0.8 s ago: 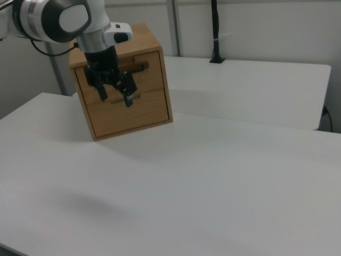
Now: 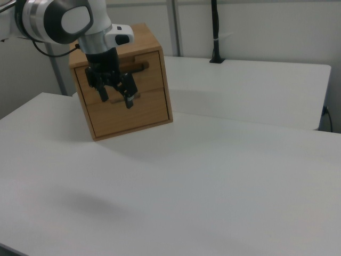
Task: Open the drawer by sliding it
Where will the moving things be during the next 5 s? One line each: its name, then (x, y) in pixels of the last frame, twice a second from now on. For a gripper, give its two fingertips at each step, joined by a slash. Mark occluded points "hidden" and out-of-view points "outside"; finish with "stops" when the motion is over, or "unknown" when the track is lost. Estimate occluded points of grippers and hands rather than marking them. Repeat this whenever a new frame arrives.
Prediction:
wooden drawer with black handle: (119, 78) (119, 78) (119, 78) (119, 78) (119, 78) (119, 78) (119, 78) (120, 79) (120, 79) (125, 83) (129, 88)
gripper: (130, 106)/(107, 100) (131, 107)/(108, 101) (128, 102)/(118, 89) (132, 80)/(130, 73) (137, 80)/(135, 73) (129, 78)/(128, 71) (126, 76)/(124, 68) (127, 78)/(126, 75) (128, 79)/(128, 77) (132, 85)/(131, 82) (141, 92)/(140, 89)

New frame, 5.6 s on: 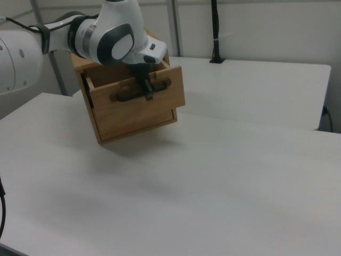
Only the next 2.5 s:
gripper: (150, 99)/(149, 97) (157, 106)/(155, 103) (160, 107)/(148, 91) (140, 101)/(127, 86) (135, 100)/(117, 92) (138, 101)/(116, 97)

